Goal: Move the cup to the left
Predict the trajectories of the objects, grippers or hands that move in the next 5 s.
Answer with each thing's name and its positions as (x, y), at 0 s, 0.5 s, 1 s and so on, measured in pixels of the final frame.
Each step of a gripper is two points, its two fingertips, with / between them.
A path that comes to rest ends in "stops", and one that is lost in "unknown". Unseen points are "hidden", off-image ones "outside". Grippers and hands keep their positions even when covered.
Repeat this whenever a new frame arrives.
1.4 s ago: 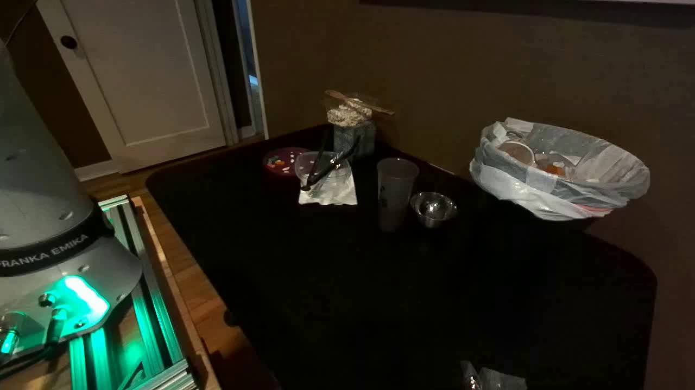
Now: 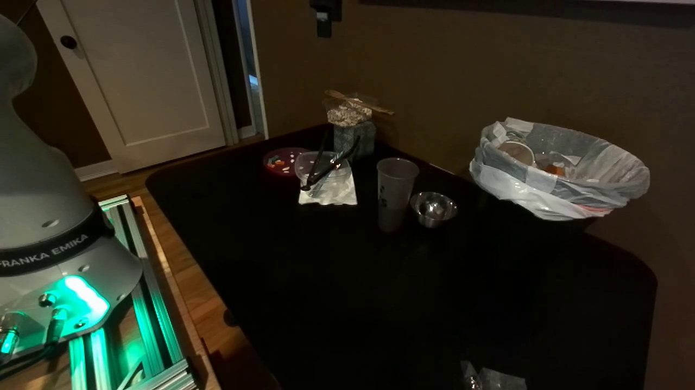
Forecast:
translucent plastic cup: (395, 193) (395, 193) (395, 193) (395, 193) (395, 193) (395, 193) (396, 193) (397, 192) (391, 184) (373, 164) (341, 139)
gripper: (326, 37)/(335, 22) (341, 46)/(357, 31) (369, 124)/(392, 108) (370, 130)/(393, 114) (367, 177)/(390, 163) (377, 183)/(398, 168) (386, 189)/(397, 182) (392, 188)/(393, 187) (390, 181)/(391, 180) (374, 160)/(374, 159) (345, 129)/(344, 128)

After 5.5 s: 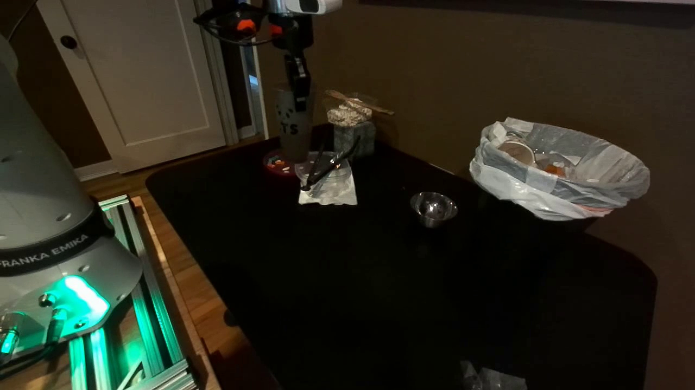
translucent plastic cup: (294, 122) (278, 123) (262, 124) (246, 126) (234, 137) (232, 139) (227, 140) (221, 141) stops
gripper: (303, 111)/(302, 110) (290, 109)/(289, 108) (270, 111)/(269, 110) (256, 114)/(255, 114) (241, 130)/(240, 130) (242, 130)/(241, 129) (240, 128)/(239, 127) (232, 128)/(230, 128) stops

